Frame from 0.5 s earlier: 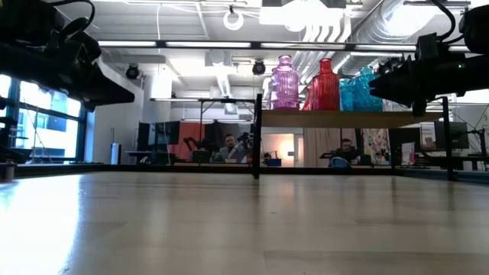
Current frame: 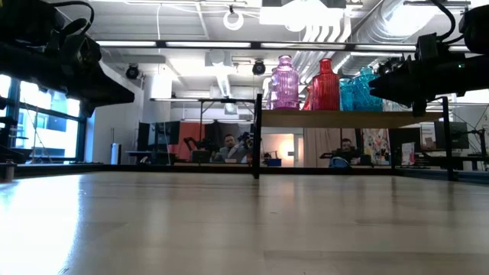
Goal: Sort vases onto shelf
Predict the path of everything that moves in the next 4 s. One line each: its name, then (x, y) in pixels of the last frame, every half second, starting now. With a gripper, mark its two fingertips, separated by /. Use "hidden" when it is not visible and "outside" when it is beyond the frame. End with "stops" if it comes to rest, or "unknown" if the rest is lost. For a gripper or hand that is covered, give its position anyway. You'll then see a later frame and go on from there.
robot's left gripper: (134, 98)/(134, 96) (134, 100)/(134, 98) (137, 87)/(137, 85) (134, 75)/(134, 72) stops
robot's right gripper: (366, 99)/(367, 105) (366, 99)/(367, 105) (367, 93)/(367, 100) (371, 86)/(369, 95) stops

